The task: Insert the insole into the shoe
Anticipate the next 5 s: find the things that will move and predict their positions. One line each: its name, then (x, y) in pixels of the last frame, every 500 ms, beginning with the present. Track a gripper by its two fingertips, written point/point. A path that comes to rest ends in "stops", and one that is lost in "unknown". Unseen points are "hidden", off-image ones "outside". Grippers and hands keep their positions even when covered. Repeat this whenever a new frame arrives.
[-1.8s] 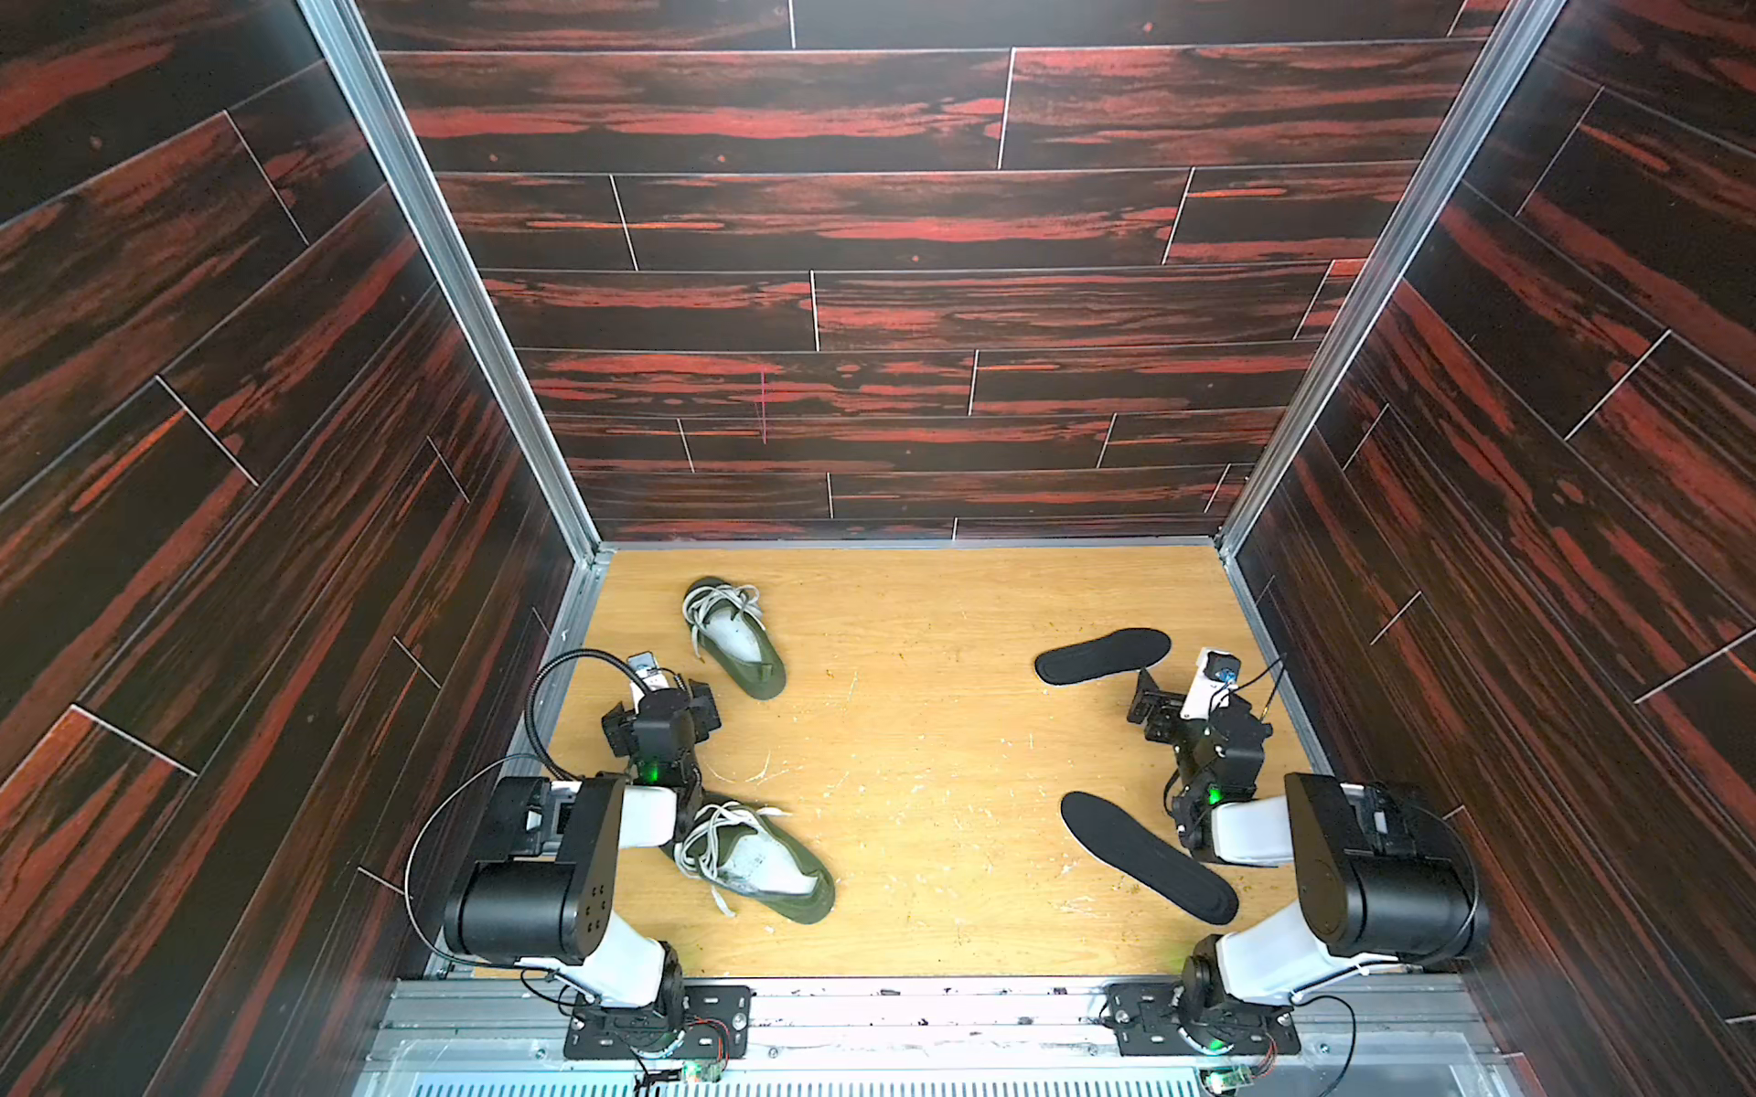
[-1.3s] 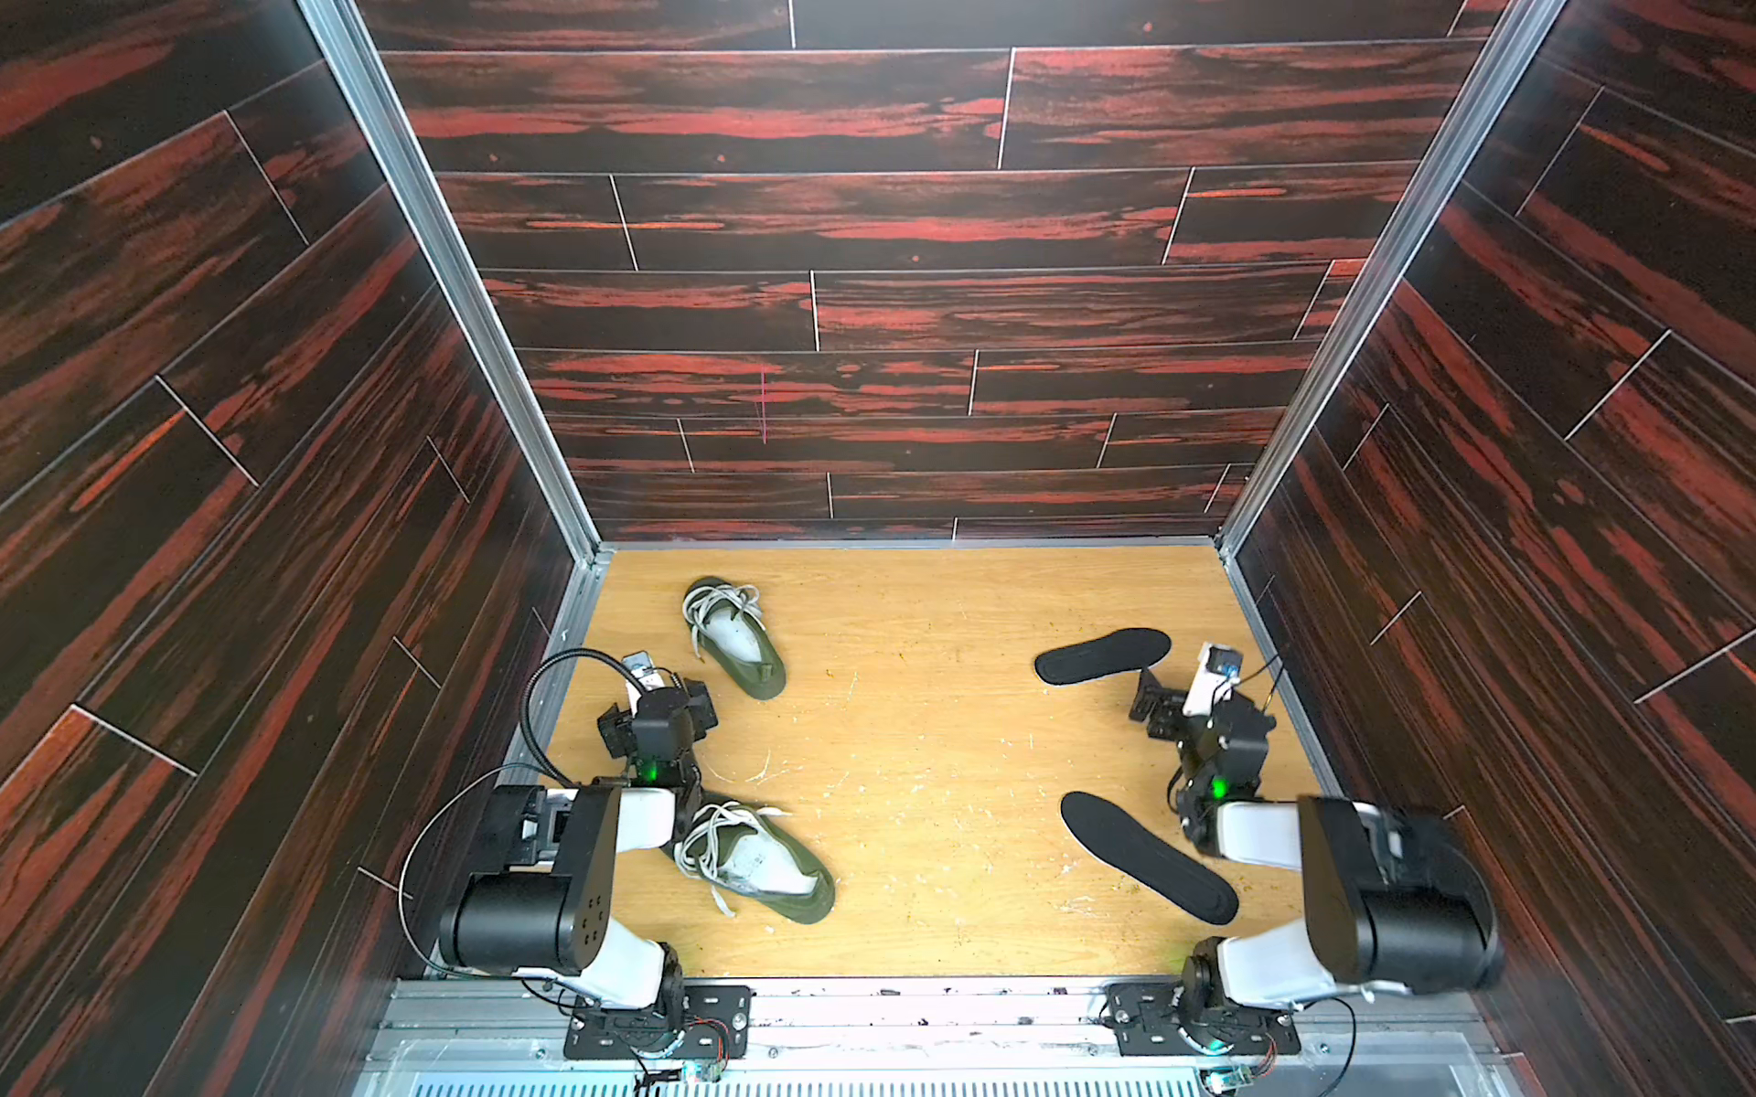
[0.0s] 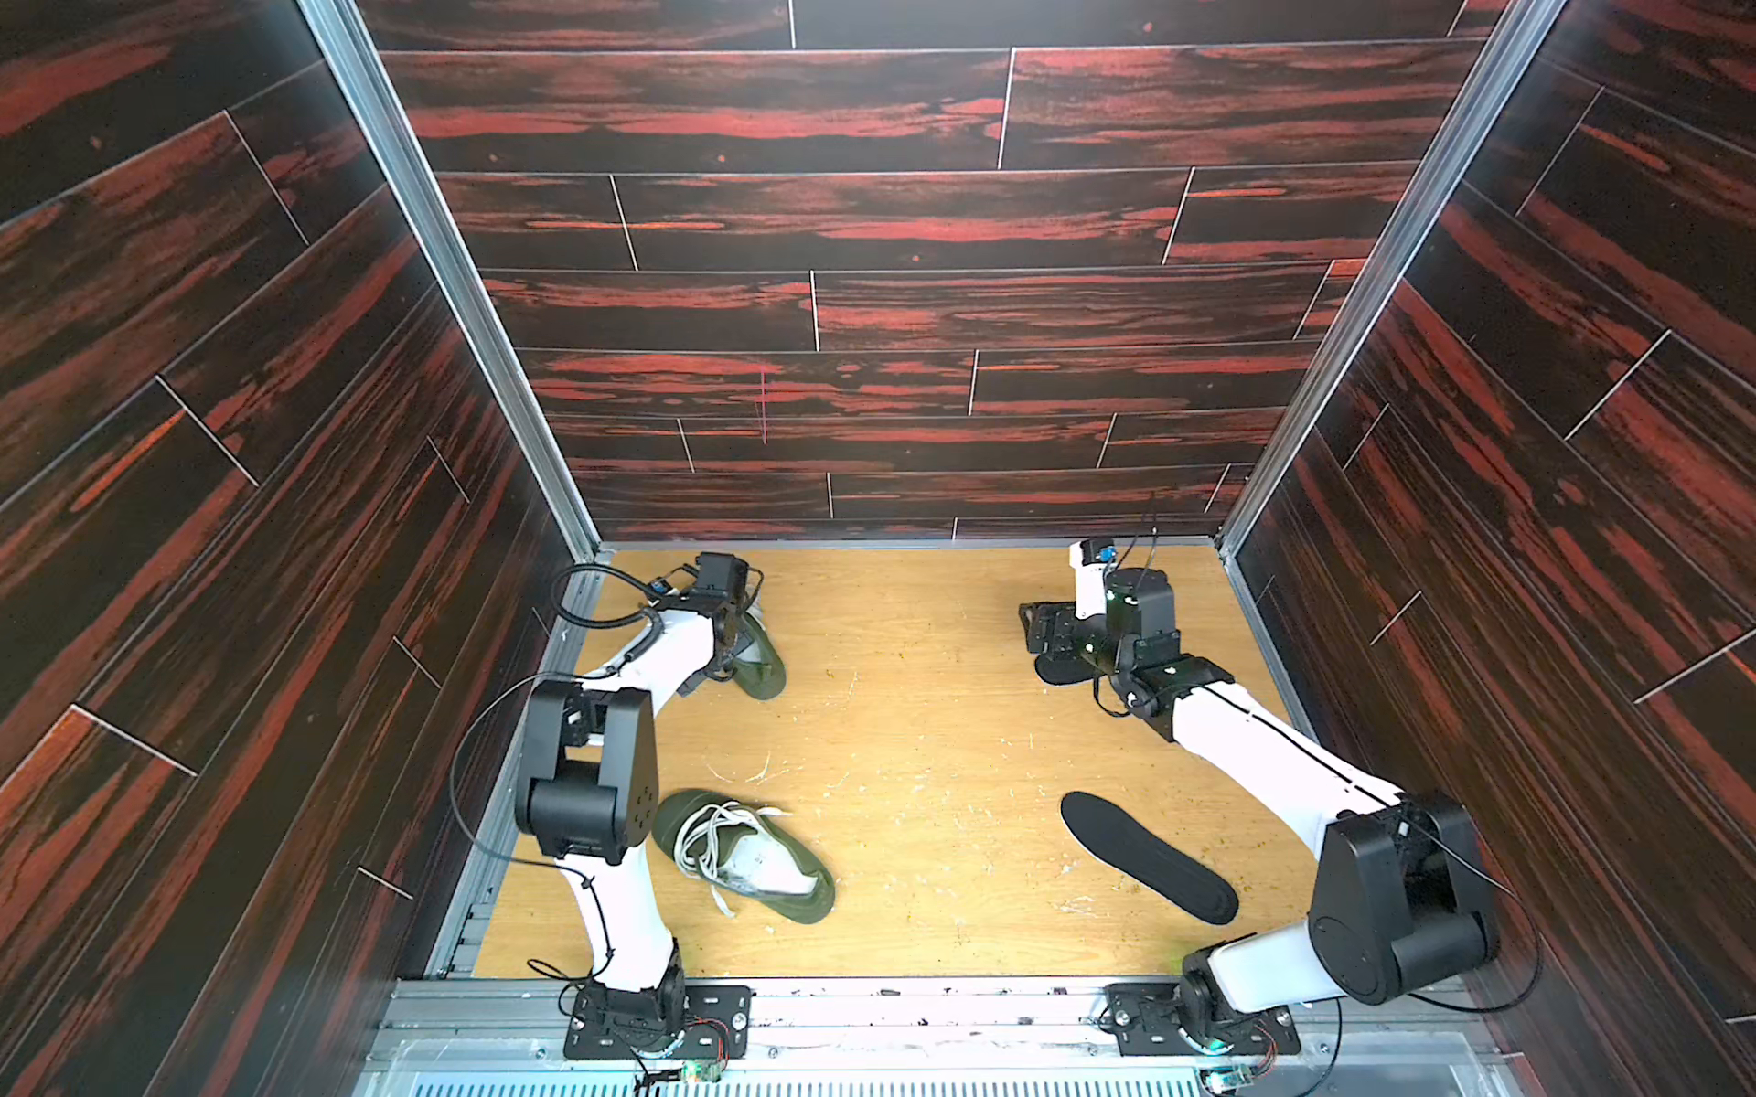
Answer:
olive green shoe with white laces: (733, 636) (733, 636) (771, 651) (836, 675) (900, 699) stops
robot's left gripper: (679, 674)/(719, 644) (692, 669)/(716, 652) (723, 656)/(723, 656) (827, 675)/(827, 675) (870, 696)/(878, 692) (831, 679)/(864, 667) (845, 694)/(882, 683) (846, 703)/(878, 694) (845, 711)/(874, 705) (824, 680)/(882, 706) (847, 644)/(889, 689)
robot's right gripper: (1021, 609)/(1075, 606) (1004, 610)/(1058, 604) (985, 633)/(1036, 626) (990, 651)/(1040, 650) (992, 666)/(1042, 667) (955, 679)/(1004, 673) (907, 680)/(954, 671) (912, 682)/(955, 677) (939, 684)/(975, 684) stops

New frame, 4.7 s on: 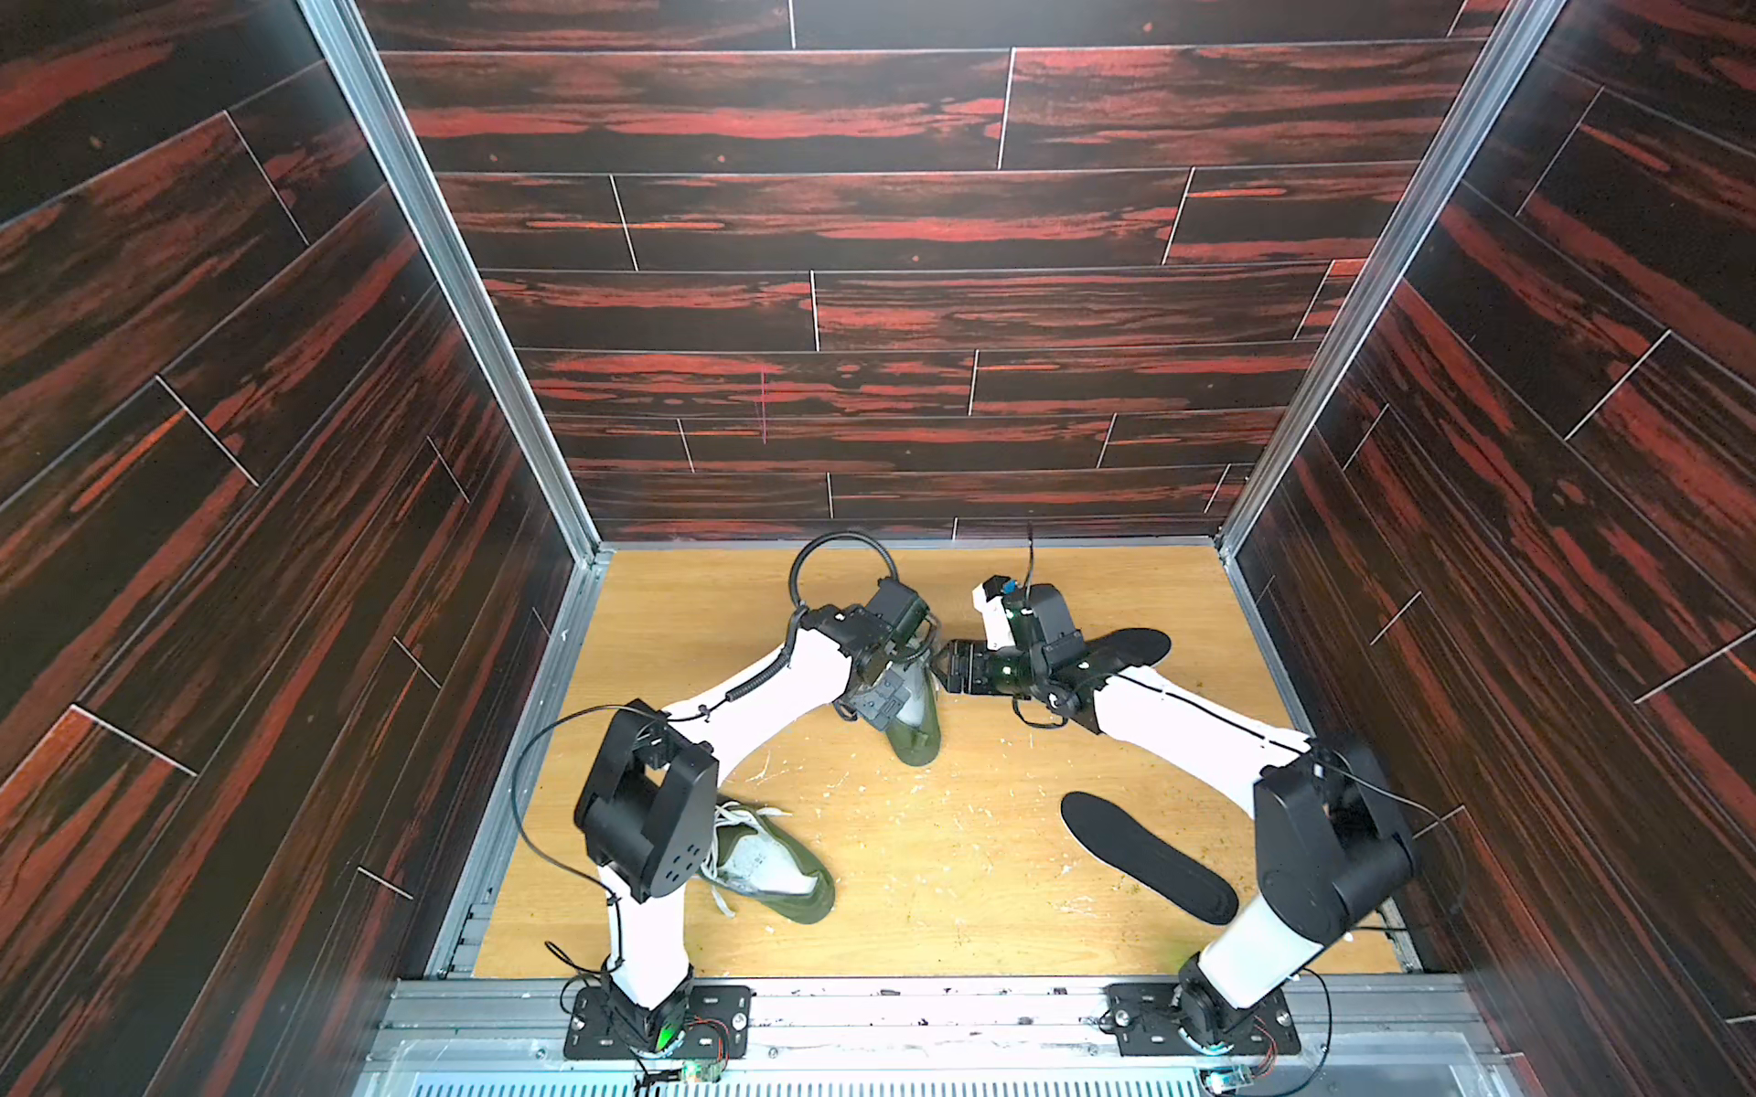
robot's left gripper: (828, 663)/(878, 704) (851, 649)/(887, 695) (873, 623)/(900, 668) (892, 654)/(896, 661) (889, 649)/(889, 649) (881, 696)/(881, 696) stops
robot's right gripper: (932, 664)/(974, 666) (945, 677)/(988, 680) (951, 683)/(994, 686) (950, 701)/(998, 708) (957, 719)/(1005, 731) (955, 706)/(1008, 713) (948, 709)/(1001, 709) (983, 704)/(1020, 701) (986, 707)/(1026, 711) (939, 693)/(987, 691) (950, 703)/(999, 696)

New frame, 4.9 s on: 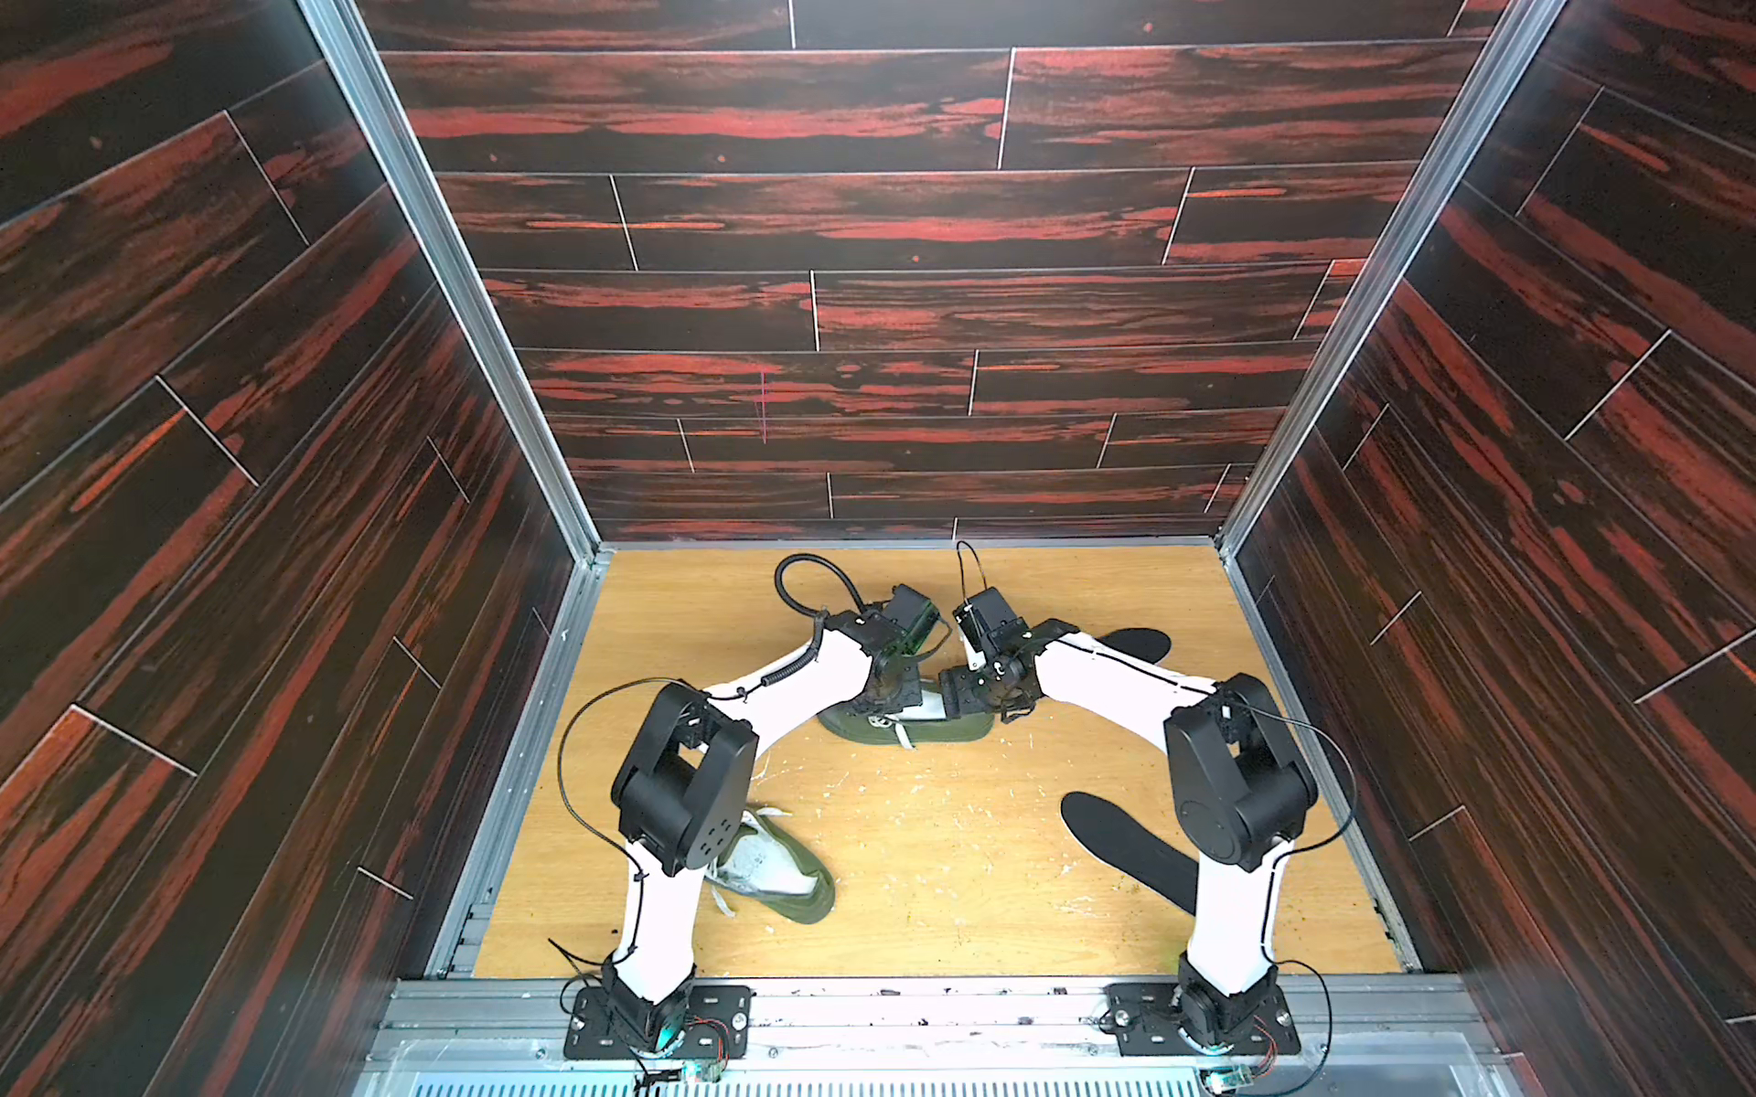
black insole: (1147, 856) (1147, 856) (1147, 856) (1147, 856) (1147, 856) (1147, 856) (1147, 856) (1147, 856) (1147, 856) (1095, 817) (1056, 801)
robot's left gripper: (888, 702)/(888, 702) (898, 706)/(898, 706) (888, 707)/(888, 707) (891, 707)/(892, 707) (892, 707)/(892, 707) (878, 703)/(897, 702) (853, 673)/(900, 671) (888, 639)/(935, 645) (1010, 735)/(1050, 748) (969, 750)/(1010, 760) (944, 744)/(987, 750)
robot's right gripper: (947, 704)/(996, 697) (987, 712)/(1025, 712) (995, 715)/(1007, 716) (997, 716)/(999, 716) (992, 714)/(998, 717) (992, 692)/(1014, 701) (1058, 749)/(1086, 762) (1089, 803)/(1117, 817) (1098, 833)/(1110, 840) (1034, 809)/(1044, 814) (1011, 766)/(1035, 776)

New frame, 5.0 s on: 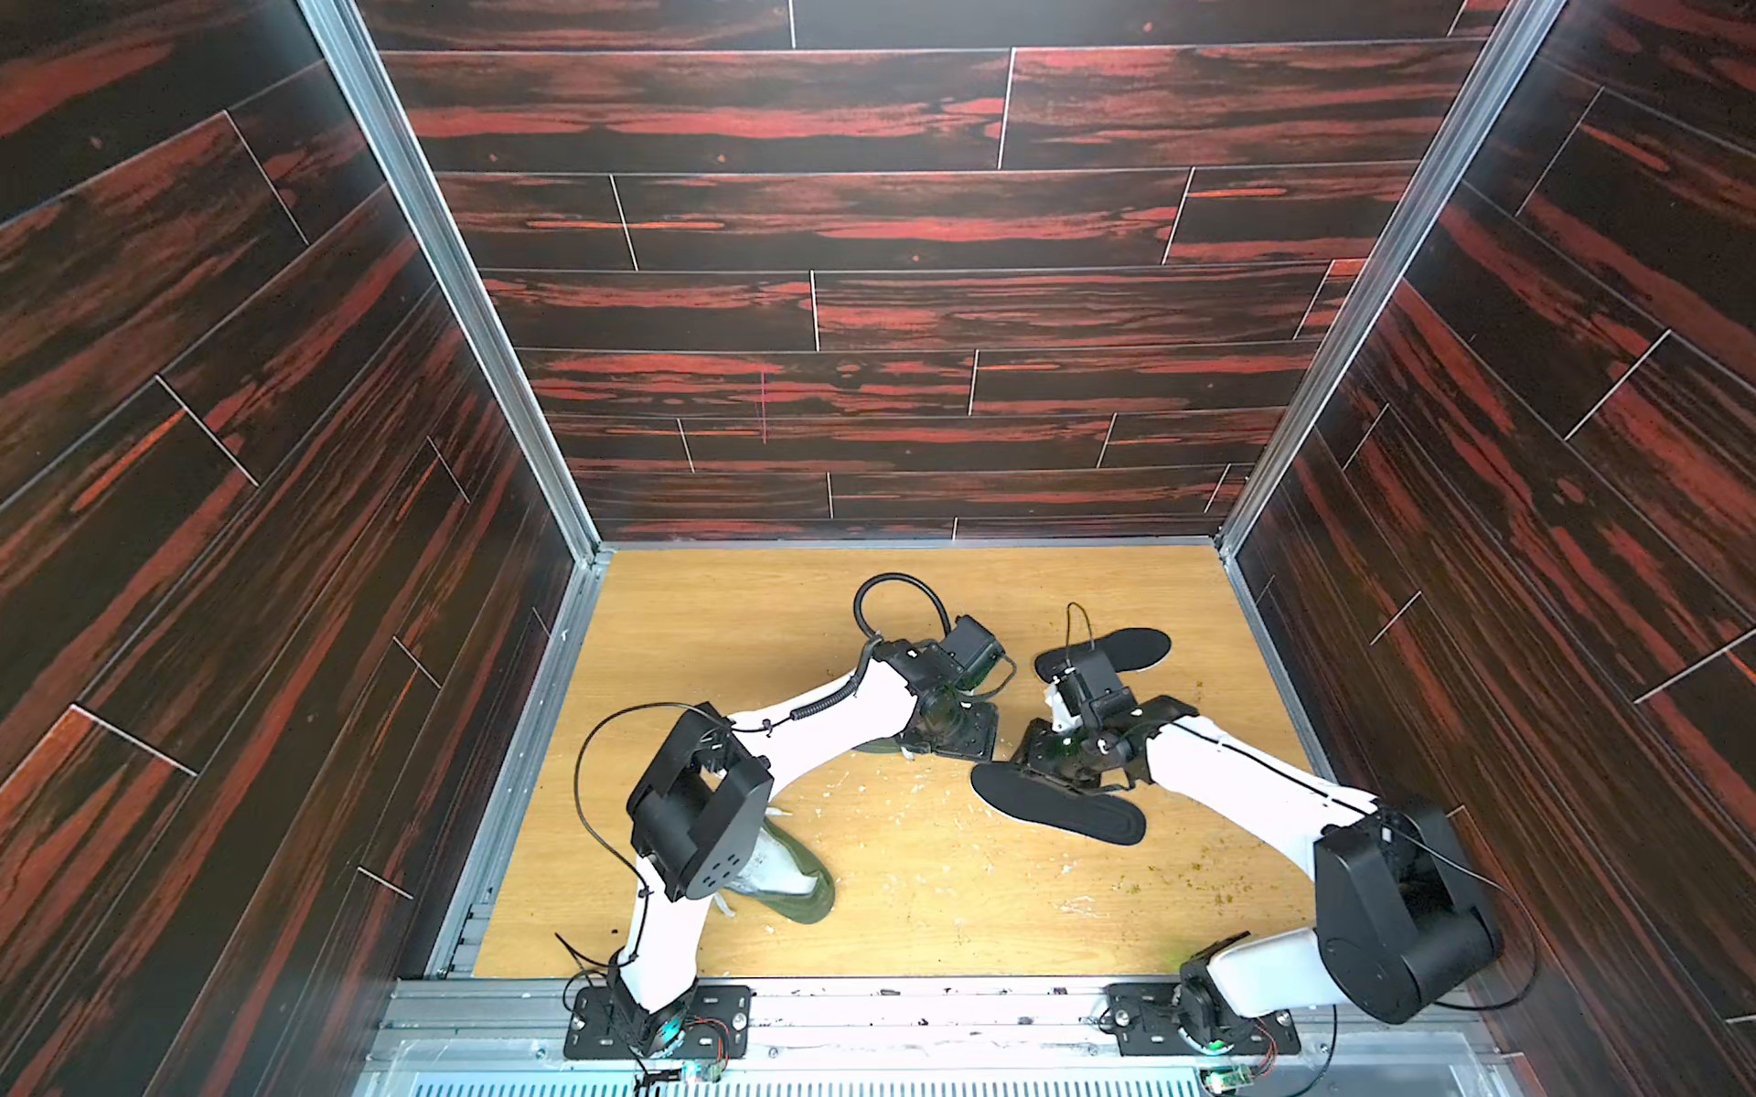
black insole: (1056, 801) (1056, 801) (1056, 801) (1056, 801) (1055, 803) (1053, 803) (1051, 798) (1015, 743) (985, 727) (971, 720) (951, 710)
robot's left gripper: (944, 744)/(987, 750) (916, 699)/(960, 700) (910, 702)/(954, 705) (911, 705)/(955, 709) (912, 698)/(956, 702) (903, 695)/(948, 699) (914, 687)/(961, 696) (893, 696)/(938, 711) (904, 703)/(932, 714) (921, 713)/(921, 713) (926, 713)/(926, 713)
robot's right gripper: (1011, 766)/(1035, 776) (1032, 785)/(1070, 790) (1027, 759)/(1059, 756) (1029, 772)/(1054, 755) (1032, 781)/(1042, 773) (1036, 773)/(1036, 772) (1032, 770)/(1032, 770) (1004, 719)/(1005, 718) (972, 700)/(972, 700) (964, 699)/(965, 698) (954, 688)/(991, 640)

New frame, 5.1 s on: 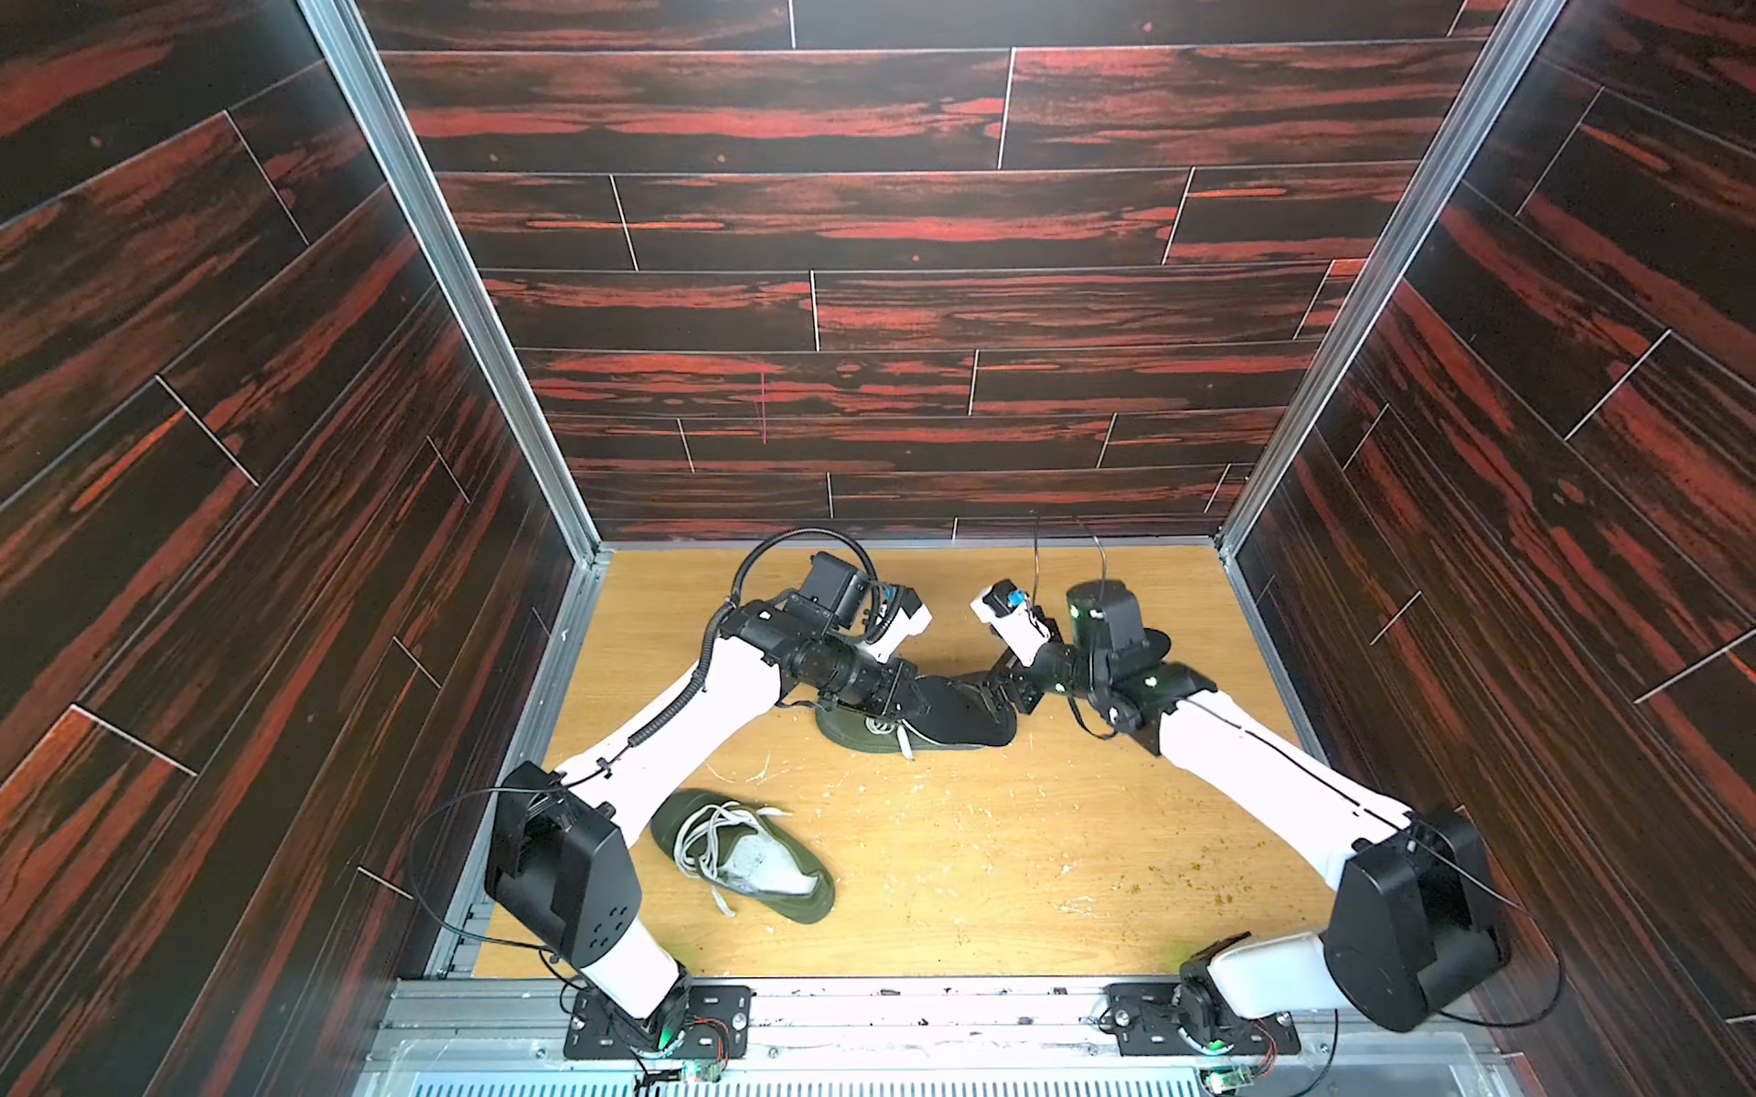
black insole: (947, 708) (945, 698) (938, 707) (939, 713) (942, 701) (956, 695) (975, 693) (995, 692) (1039, 685) (1065, 684) (1072, 691)
robot's left gripper: (927, 710)/(927, 710) (941, 691)/(941, 691) (926, 703)/(926, 703) (927, 707)/(927, 707) (933, 689)/(933, 689) (929, 682)/(929, 682) (925, 678)/(927, 679) (886, 650)/(909, 658) (860, 673)/(898, 680) (876, 681)/(921, 692) (877, 686)/(908, 697)
robot's right gripper: (952, 682)/(990, 633) (936, 738)/(978, 680) (930, 728)/(970, 667) (930, 747)/(960, 682) (934, 735)/(966, 670) (937, 713)/(963, 662) (939, 709)/(958, 672) (958, 708)/(979, 676) (1012, 684)/(1041, 660) (1038, 681)/(1070, 663) (1038, 687)/(1070, 670)

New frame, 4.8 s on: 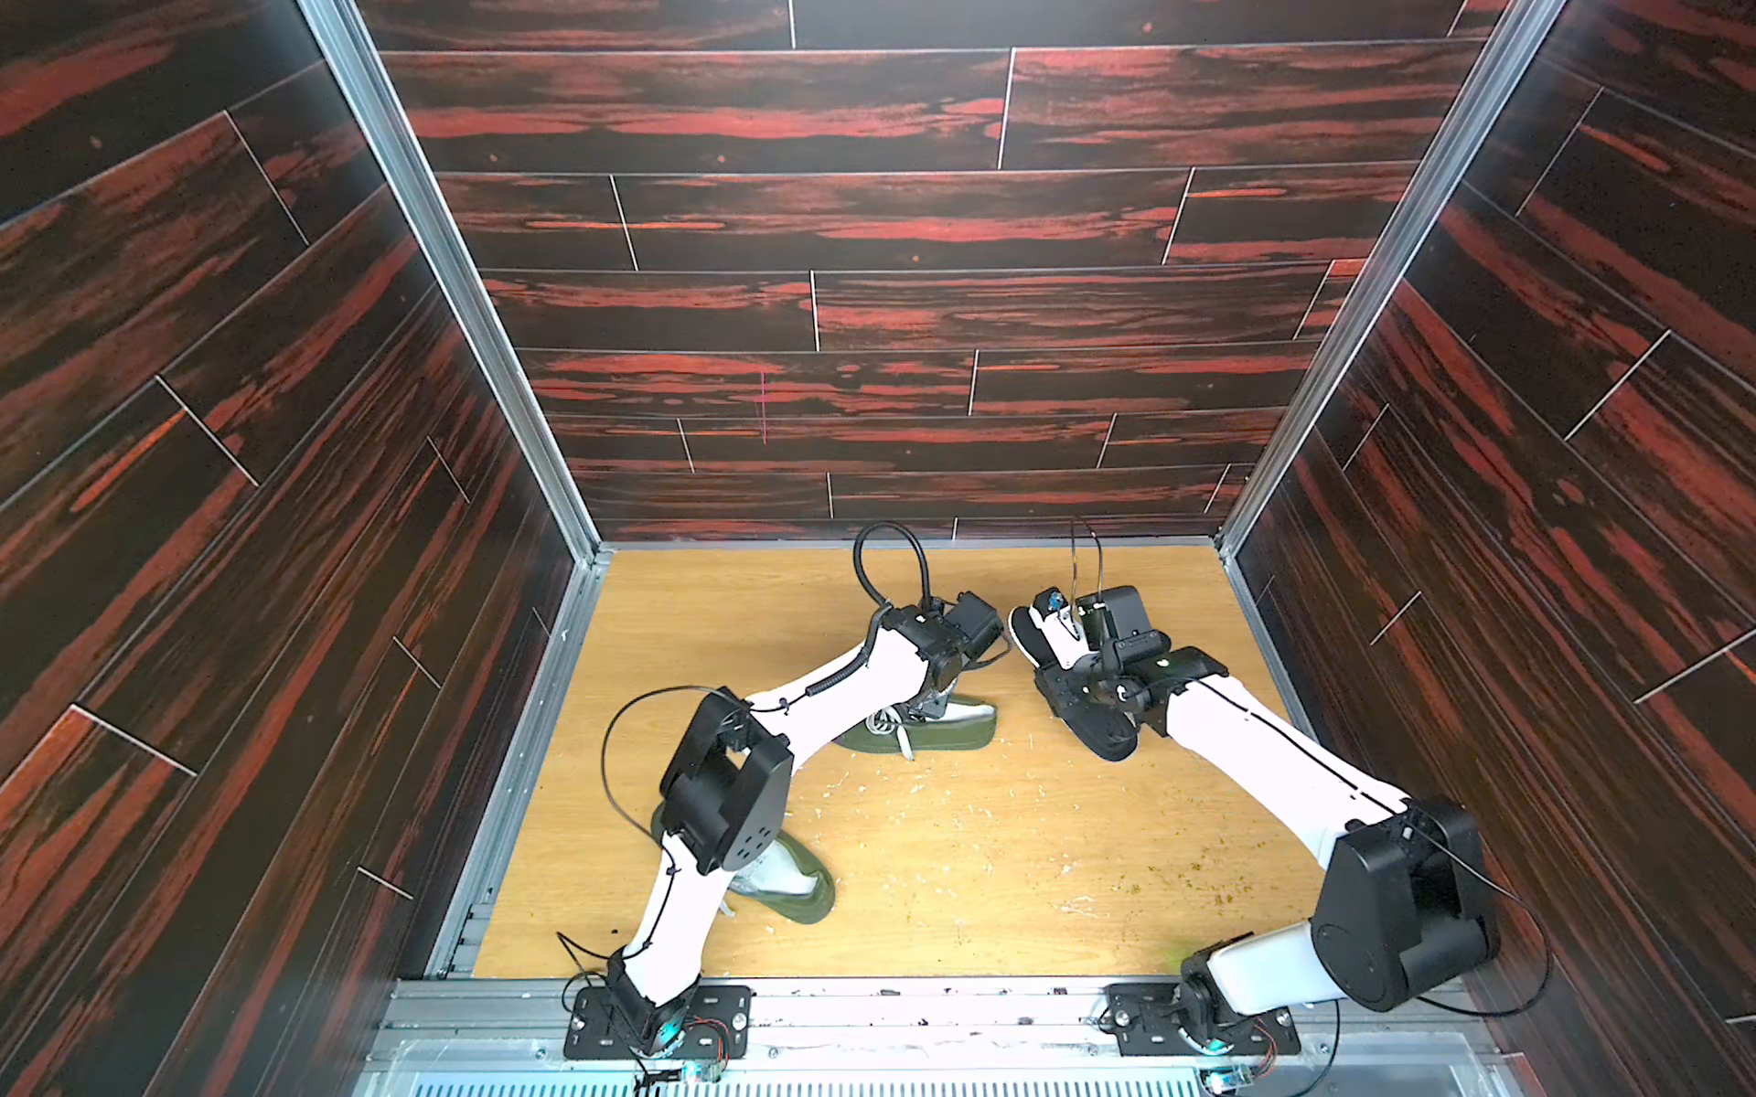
black insole: (1073, 686) (1070, 699) (1040, 727) (1028, 750) (1018, 766) (1012, 767) (1007, 753) (1002, 733) (996, 723) stops
robot's left gripper: (878, 683)/(914, 694) (889, 688)/(895, 691) (890, 689)/(890, 689) (912, 679)/(912, 679) (931, 685)/(931, 685) (936, 686)/(936, 686) (943, 684)/(943, 684) (927, 691)/(927, 691) stops
robot's right gripper: (1037, 684)/(1069, 667) (1033, 697)/(1064, 681) (1005, 732)/(1032, 712) (993, 761)/(1016, 739) (989, 785)/(1010, 763) (979, 780)/(1001, 762) (976, 760)/(1001, 741) (963, 737)/(985, 710) (941, 711)/(958, 679) (927, 737)/(959, 691) (978, 707)/(1029, 695)

